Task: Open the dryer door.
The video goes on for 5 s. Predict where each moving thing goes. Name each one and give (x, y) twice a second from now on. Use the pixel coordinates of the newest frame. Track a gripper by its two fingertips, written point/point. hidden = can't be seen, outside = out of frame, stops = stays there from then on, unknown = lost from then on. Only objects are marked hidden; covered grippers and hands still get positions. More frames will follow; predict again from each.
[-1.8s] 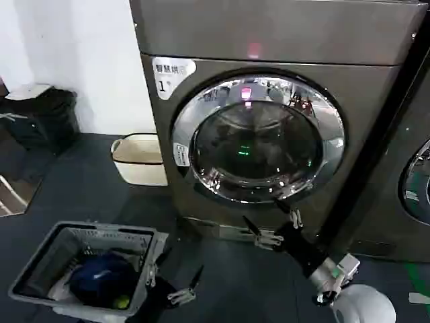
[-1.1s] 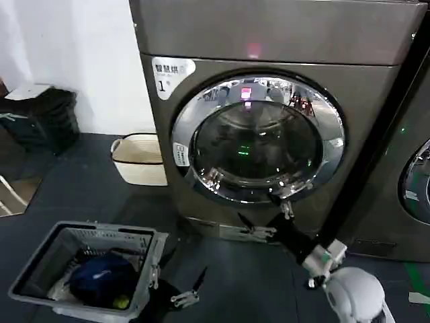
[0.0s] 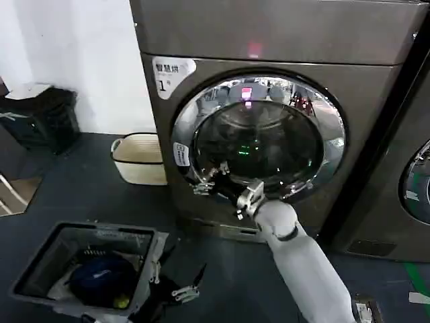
round chrome and glass dryer door: (258, 139) (257, 141) (257, 142) (256, 145) (256, 151) (258, 159) (260, 167) (265, 175) (267, 178) (269, 181) (270, 182)
left gripper: (176, 244)/(206, 263) (175, 245)/(205, 263) (174, 245)/(205, 263) (170, 244)/(201, 261) (155, 241)/(187, 256) (127, 230)/(159, 244) (101, 218)/(134, 226) (101, 204)/(132, 211) (122, 195)/(151, 205) (142, 186)/(169, 199) (164, 183)/(190, 201)
right gripper: (184, 178)/(210, 161) (175, 181)/(202, 161) (167, 183)/(193, 160) (162, 192)/(187, 166) (164, 209)/(189, 180) (172, 232)/(194, 197) (188, 252)/(200, 212) (201, 274)/(209, 228) (222, 285)/(225, 236) (243, 295)/(241, 244) (274, 285)/(275, 239)

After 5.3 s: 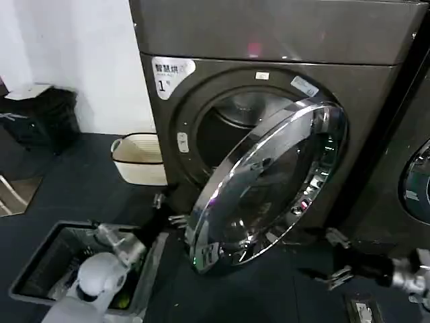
round chrome and glass dryer door: (270, 182) (270, 182) (279, 193) (289, 204) (321, 209) (352, 214) (380, 219) (390, 218) (401, 217) (408, 215) (412, 210)
left gripper: (179, 184)/(204, 205) (199, 188)/(218, 219) (215, 198)/(233, 234) (230, 209)/(249, 249) (263, 225)/(281, 269) (295, 242)/(313, 289) (327, 255)/(345, 306) (360, 257)/(378, 309) (394, 258)/(411, 313) (399, 245)/(418, 296) (389, 227)/(409, 272)
right gripper: (297, 270)/(304, 230) (349, 252)/(358, 217) outside outside outside outside outside outside outside outside outside

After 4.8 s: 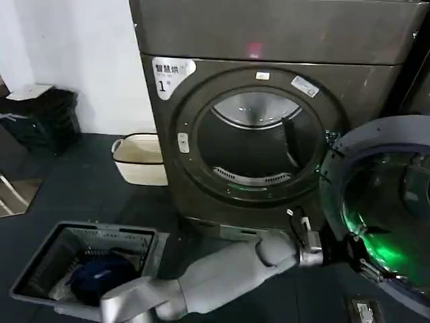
left gripper: (391, 231)/(411, 277) (386, 221)/(405, 263) (415, 219)/(429, 271) (359, 207)/(382, 254) (312, 199)/(322, 242) (247, 207)/(255, 245) (181, 215)/(189, 249) (135, 226)/(143, 258) (102, 239)/(113, 271) (90, 247)/(98, 280) (81, 255)/(89, 287)

